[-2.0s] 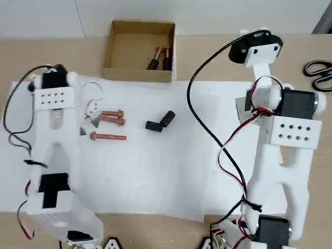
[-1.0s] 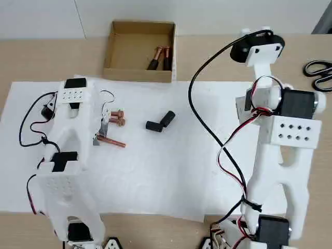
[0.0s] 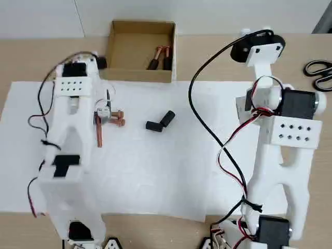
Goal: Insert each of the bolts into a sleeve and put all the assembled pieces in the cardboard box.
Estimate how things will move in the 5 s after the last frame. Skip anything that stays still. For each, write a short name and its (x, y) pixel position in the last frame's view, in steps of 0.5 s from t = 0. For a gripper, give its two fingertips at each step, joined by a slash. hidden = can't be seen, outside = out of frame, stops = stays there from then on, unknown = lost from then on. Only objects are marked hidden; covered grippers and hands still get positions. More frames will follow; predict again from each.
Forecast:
copper bolt: (99, 130) (97, 127) (101, 112) (125, 91) (149, 92) (167, 95) (175, 99) (175, 103) (175, 107) stops
black sleeve: hidden hidden (234, 119) hidden hidden (181, 146) stops
left gripper: (95, 123)/(102, 122) (93, 115)/(101, 115) (98, 102)/(105, 102) (122, 85)/(130, 86) (145, 87)/(154, 88) (163, 90)/(172, 91) (171, 93)/(180, 94) (171, 98)/(180, 99) (171, 102)/(180, 103) stops
right gripper: (245, 106)/(257, 106) (242, 109)/(253, 108) (224, 121)/(236, 119) (205, 135)/(216, 132) (190, 146)/(200, 142) (179, 148)/(190, 144) (174, 149)/(186, 144) stops

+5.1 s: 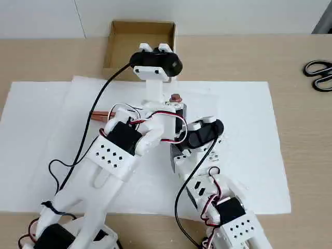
copper bolt: (175, 108) (177, 112) (179, 117) hidden hidden hidden (197, 132) (198, 131) (189, 89) (170, 41) (153, 39)
black sleeve: (180, 144) hidden hidden hidden hidden hidden (196, 137) (197, 136) (189, 93) (170, 43) (154, 42)
left gripper: (171, 103)/(181, 104) (173, 108)/(182, 109) (175, 112)/(184, 114) (172, 119)/(185, 124) (166, 127)/(185, 137) (156, 132)/(181, 148) (142, 135)/(174, 159) (107, 117)/(146, 135) (77, 110)/(120, 126) (74, 116)/(117, 136) (74, 117)/(117, 137)
right gripper: (174, 146)/(185, 142) (174, 148)/(186, 143) (175, 149)/(186, 145) (175, 150)/(186, 146) (175, 150)/(186, 146) (180, 146)/(192, 142) (188, 138)/(201, 136) (191, 135)/(204, 134) (182, 96)/(195, 94) (163, 48)/(175, 46) (158, 42)/(171, 40)

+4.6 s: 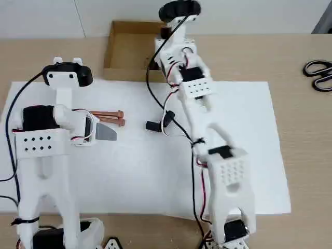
copper bolt: (165, 31) (150, 42) (134, 52) (118, 62) stops
black sleeve: (165, 34) (151, 44) (137, 55) (123, 65) stops
left gripper: (74, 118)/(117, 138) (73, 117)/(117, 137) (73, 116)/(117, 136) (72, 115)/(116, 135) (61, 121)/(110, 130) (60, 135)/(110, 141) (64, 139)/(112, 145) (66, 142)/(113, 147) stops
right gripper: (159, 38)/(171, 36) (158, 43)/(171, 41) (156, 49)/(171, 46) (155, 54)/(171, 51) (172, 60)/(189, 59) (188, 73)/(204, 73) (183, 95)/(199, 96) (174, 109)/(189, 112) (166, 110)/(182, 115) (159, 111)/(175, 118) (159, 113)/(172, 122)

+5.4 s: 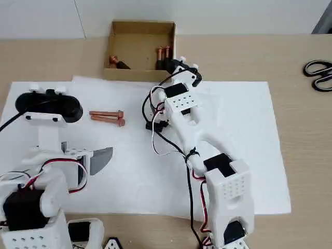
black sleeve: (167, 121) (178, 121) (188, 124) (190, 136) (190, 136) (193, 135) (202, 132) (211, 128) (213, 128) (215, 131) (215, 131)
left gripper: (66, 142)/(113, 147) (66, 142)/(113, 147) (66, 142)/(113, 147) (66, 142)/(113, 147) (66, 142)/(113, 147) (68, 138)/(113, 146) (72, 128)/(112, 142) (76, 117)/(112, 137) (80, 93)/(112, 112) (82, 98)/(113, 117) (92, 102)/(111, 123)
right gripper: (162, 117)/(171, 123) (173, 118)/(183, 121) (183, 123)/(194, 123) (184, 135)/(195, 134) (184, 135)/(195, 134) (188, 134)/(199, 133) (196, 131)/(207, 130) (205, 128)/(216, 127) (207, 128)/(218, 127) (210, 130)/(220, 129) (210, 130)/(220, 129)

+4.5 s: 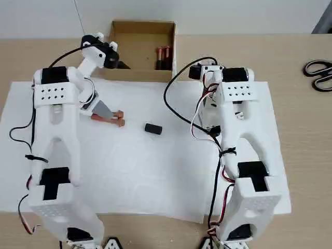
copper bolt: (106, 114) (106, 114) (106, 114) (106, 112) (109, 113) (114, 112) (113, 114) (112, 114) (111, 114) (110, 112) (108, 107)
copper bolt: (108, 120) (108, 120) (108, 120) (108, 118) (111, 116) (118, 115) stops
left gripper: (82, 98)/(113, 117) (92, 102)/(111, 123) (103, 106)/(109, 130) (110, 108)/(113, 125) (113, 108)/(115, 120) (114, 104)/(126, 114) (112, 110)/(124, 118) (110, 109)/(121, 116) (109, 107)/(118, 111) (108, 104)/(116, 106) (106, 100)/(114, 102)

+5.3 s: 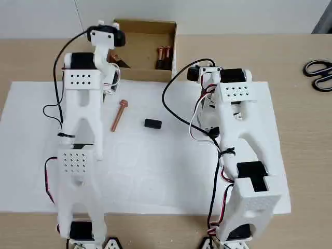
copper bolt: hidden (89, 84) (77, 106) (109, 113) (128, 106) (144, 103) (156, 106) (166, 110) (173, 115) (173, 122) (172, 128)
black sleeve: (214, 132) hidden (219, 118) hidden (181, 145) (177, 145) (176, 145) (177, 145) (178, 146) (179, 148) (179, 150)
left gripper: (100, 86)/(107, 87) (86, 70)/(94, 71) (73, 101)/(82, 102) (104, 108)/(114, 108) (124, 99)/(133, 100) (140, 95)/(149, 97) (152, 98)/(161, 100) (162, 101)/(171, 104) (169, 107)/(178, 109) (169, 113)/(178, 116) (167, 120)/(176, 122)
right gripper: (208, 131)/(219, 130) (216, 108)/(227, 106) (213, 125)/(226, 120) (177, 137)/(189, 131) (173, 144)/(184, 139) (171, 148)/(183, 143) (170, 148)/(182, 144) (171, 148)/(182, 144) (172, 149)/(183, 144) (173, 151)/(184, 146) (172, 152)/(184, 147)

